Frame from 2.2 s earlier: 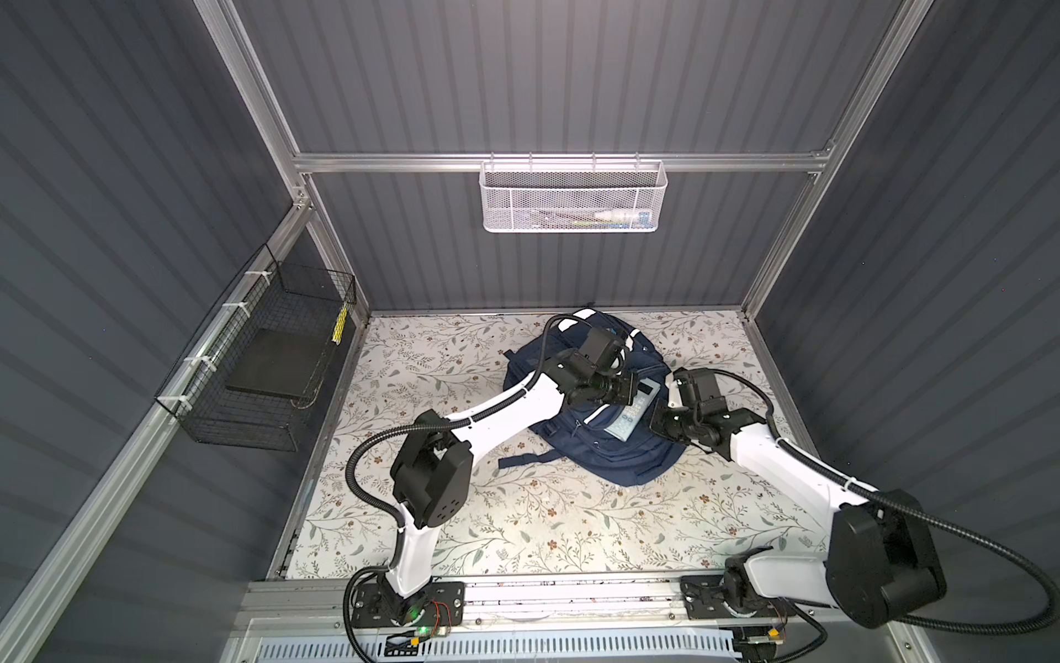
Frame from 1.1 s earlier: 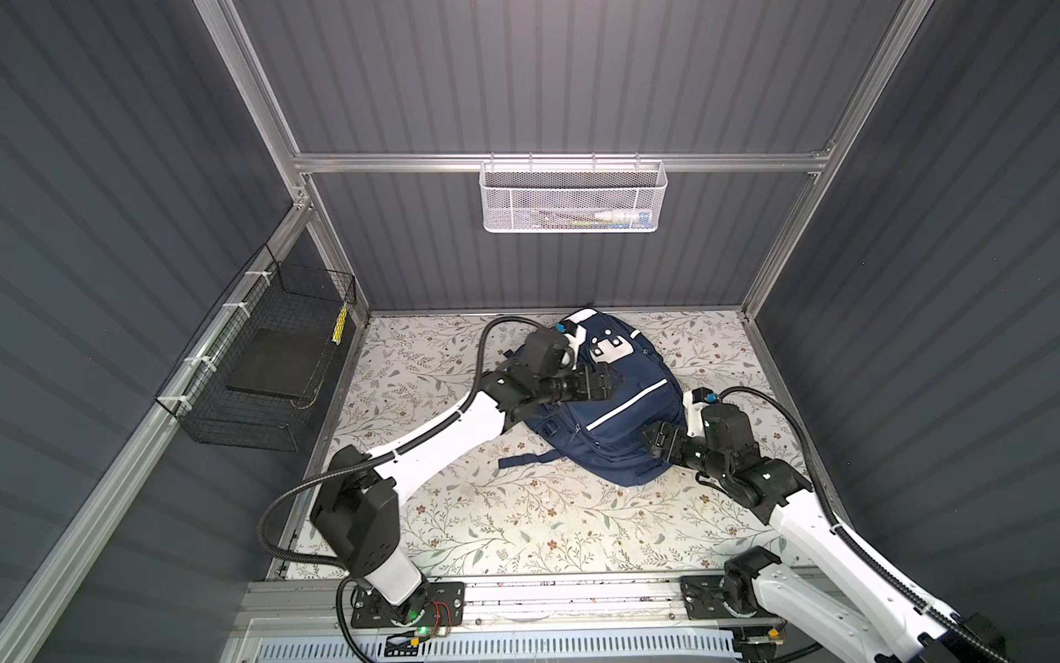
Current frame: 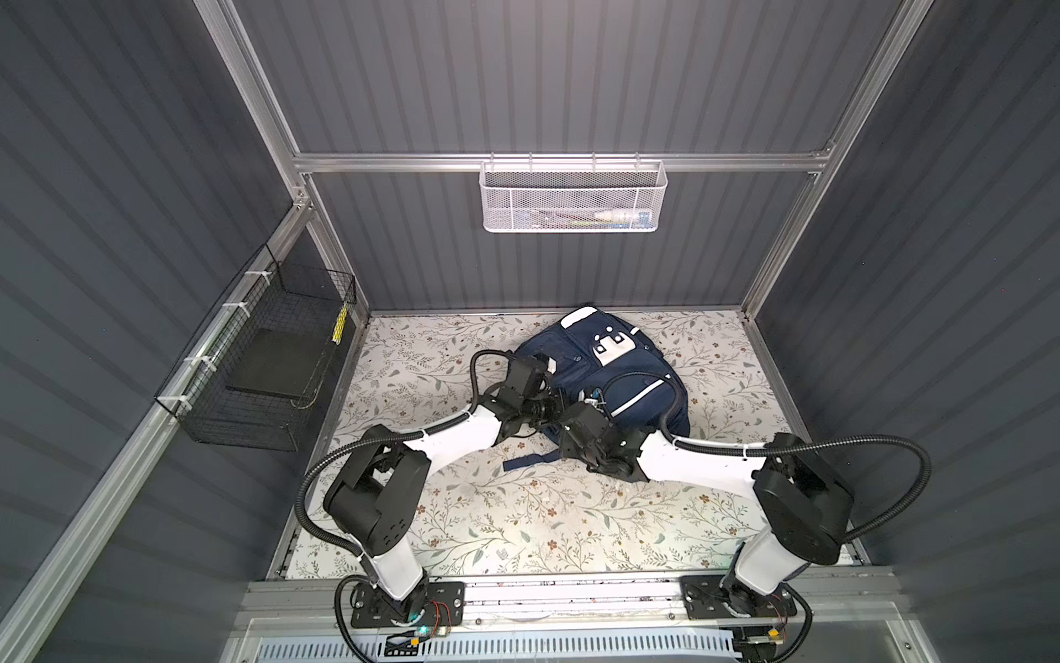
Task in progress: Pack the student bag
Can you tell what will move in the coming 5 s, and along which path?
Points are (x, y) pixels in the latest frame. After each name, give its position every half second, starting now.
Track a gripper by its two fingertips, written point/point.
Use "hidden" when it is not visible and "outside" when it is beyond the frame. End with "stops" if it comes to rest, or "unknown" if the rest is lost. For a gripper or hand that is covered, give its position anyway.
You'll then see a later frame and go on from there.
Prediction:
robot's left gripper: (574, 407)/(577, 406) (571, 409)/(571, 409) (562, 409)/(562, 409) (553, 414)/(553, 414) (577, 416)/(596, 411) (576, 417)/(591, 413) (587, 413)/(588, 413) stops
robot's right gripper: (561, 432)/(580, 434) (587, 432)/(587, 432) (609, 450)/(609, 450) (645, 458)/(645, 458) (602, 457)/(602, 457) (601, 454)/(601, 454) (645, 444)/(649, 445) (619, 455)/(632, 455) (598, 447)/(621, 448) (606, 449)/(615, 449) (613, 450)/(616, 449)

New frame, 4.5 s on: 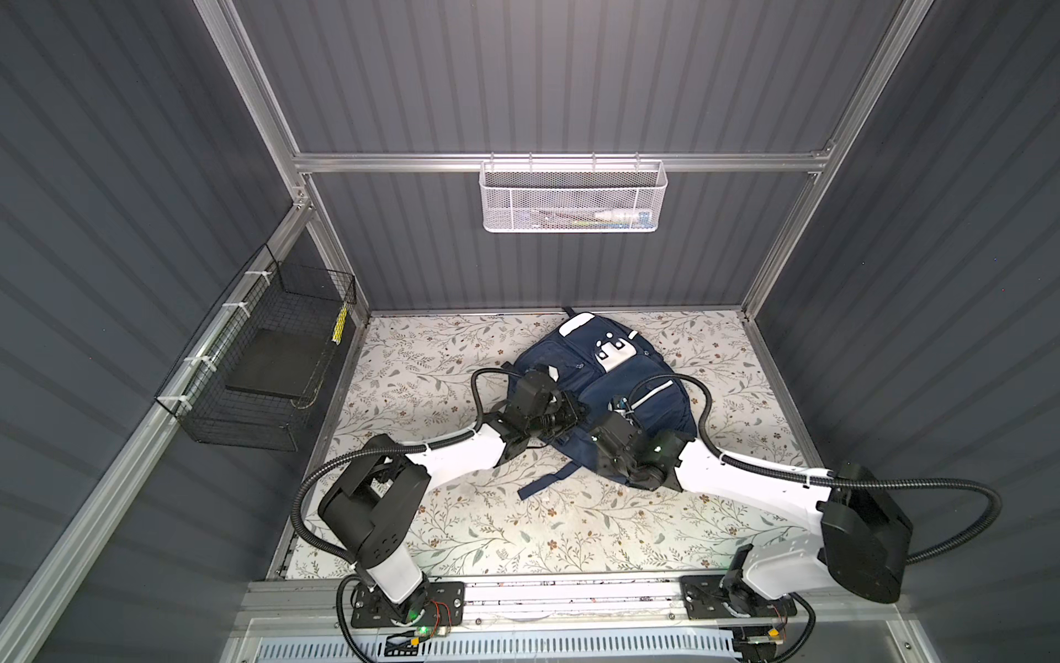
navy blue backpack: (603, 401) (603, 403) (604, 407) (605, 408) (604, 408) (597, 408) (589, 406) (566, 408) (549, 413) stops
robot's left gripper: (590, 409)/(591, 408) (592, 408)/(592, 407) (593, 412)/(593, 412) (594, 414)/(595, 414) (594, 415)/(594, 414) (579, 411)/(579, 411) (566, 412)/(567, 412) (523, 396)/(526, 395) (494, 423)/(511, 409) (516, 431)/(517, 429) (518, 429)/(518, 428)
robot's right gripper: (607, 449)/(615, 448) (613, 450)/(616, 450) (612, 458)/(623, 456) (614, 459)/(618, 458) (615, 460)/(616, 459) (616, 469)/(617, 469) (655, 443)/(656, 443) (613, 452)/(614, 451) (539, 461)/(540, 460) (537, 461)/(538, 461) (598, 451)/(599, 451)

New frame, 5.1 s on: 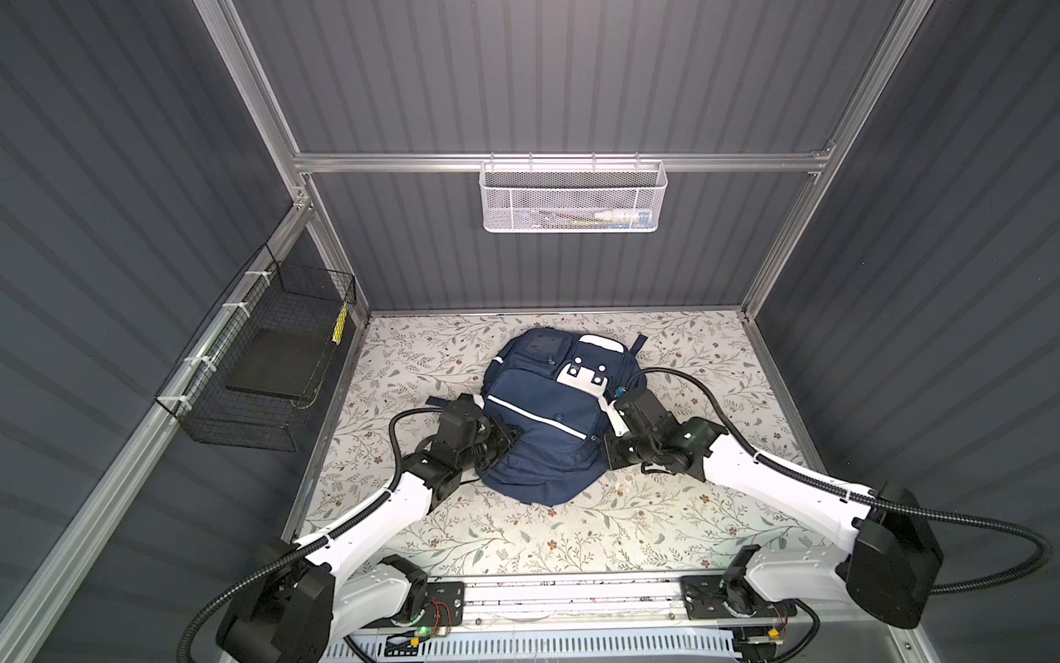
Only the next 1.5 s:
robot's left gripper: (519, 429)/(520, 428) (546, 450)/(556, 444) (463, 391)/(508, 392) (406, 410)/(446, 409)
robot's right gripper: (601, 447)/(602, 447) (615, 424)/(635, 420) (681, 388)/(718, 393) (695, 408)/(731, 413)

